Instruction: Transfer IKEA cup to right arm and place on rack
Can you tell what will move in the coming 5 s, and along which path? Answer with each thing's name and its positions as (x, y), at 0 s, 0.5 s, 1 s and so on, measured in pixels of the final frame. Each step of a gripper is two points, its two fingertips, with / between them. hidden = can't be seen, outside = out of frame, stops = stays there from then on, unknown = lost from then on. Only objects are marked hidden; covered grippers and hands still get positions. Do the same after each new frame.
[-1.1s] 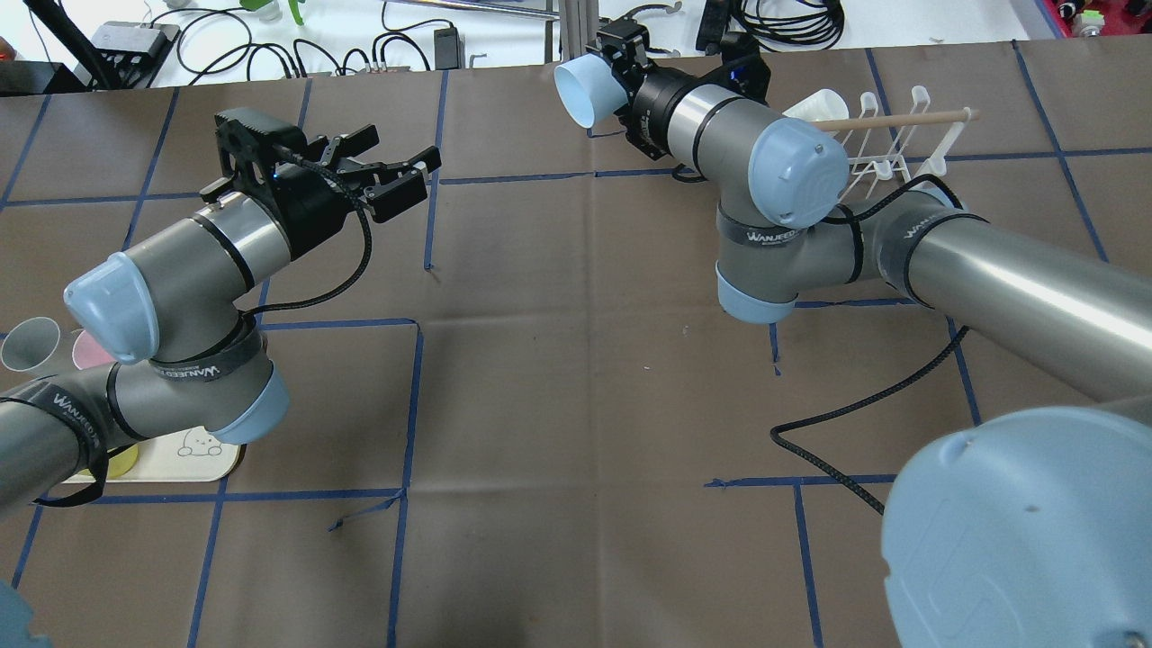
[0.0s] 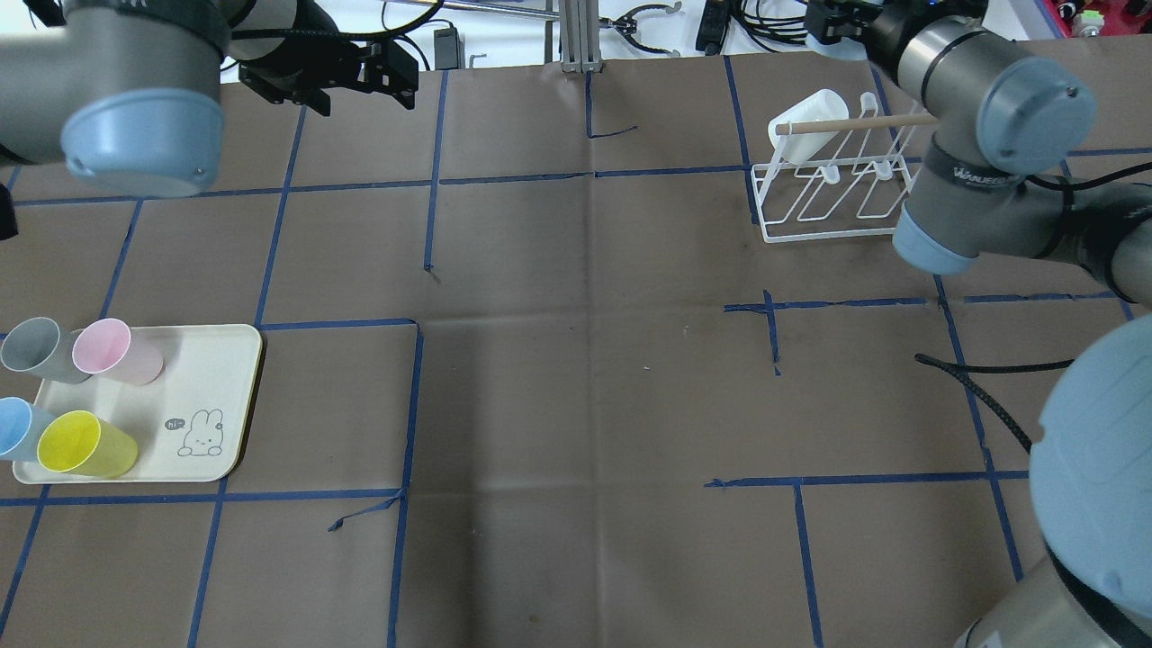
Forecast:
light blue cup: (839, 32) (916, 32) (950, 30) (948, 33) (943, 43) (938, 55) (931, 70) (897, 128) stops
robot's left gripper: (331, 109)/(408, 103) (273, 185)/(360, 184) (269, 217)/(355, 214) (279, 216)/(364, 211) (276, 204)/(361, 200) stops
robot's right gripper: outside (916, 4)/outside (919, 17)/(970, 7) (913, 32)/(964, 21) (910, 44)/(961, 34) (903, 59)/(952, 49) (897, 69)/(945, 61) (891, 73)/(955, 65) (907, 44)/(975, 37) (916, 36)/(986, 36) (878, 88)/(951, 90)

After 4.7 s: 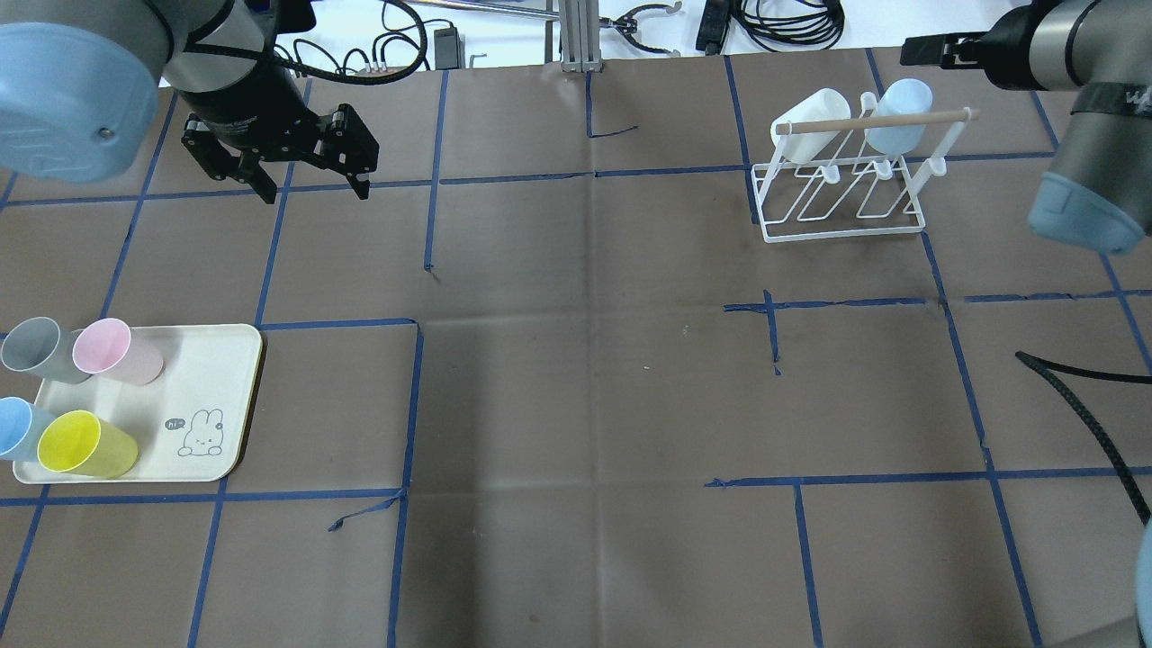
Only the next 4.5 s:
robot's right gripper: (907, 52)/(977, 54) (862, 111)/(936, 114) (860, 179)/(941, 185) (840, 218)/(933, 220) (795, 268)/(891, 271) (779, 279)/(877, 277) (762, 260)/(859, 253) stops

